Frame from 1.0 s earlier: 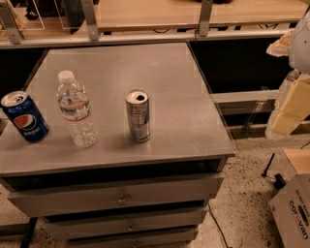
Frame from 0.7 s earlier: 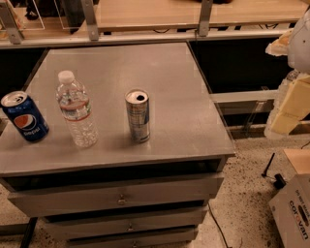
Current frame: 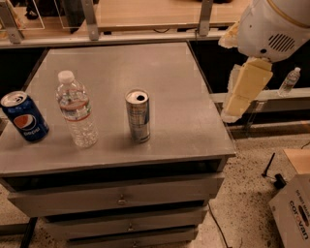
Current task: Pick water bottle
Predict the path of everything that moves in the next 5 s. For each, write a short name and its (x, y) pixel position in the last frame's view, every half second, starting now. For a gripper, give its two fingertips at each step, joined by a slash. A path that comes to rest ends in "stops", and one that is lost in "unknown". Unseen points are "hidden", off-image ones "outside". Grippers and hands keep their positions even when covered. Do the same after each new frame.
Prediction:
clear plastic water bottle: (77, 111) (77, 111) (77, 111) (77, 111) (77, 111) (77, 111) (77, 111) (75, 113) (72, 116) stops
robot gripper: (229, 119)/(220, 43) (196, 111)/(184, 38) (163, 111)/(152, 39) (131, 113)/(124, 42) (104, 117)/(101, 50) (87, 122)/(89, 61) (73, 124)/(79, 75) (66, 118)/(71, 85) (59, 117)/(66, 92) (58, 116)/(66, 92) (58, 114)/(66, 91)

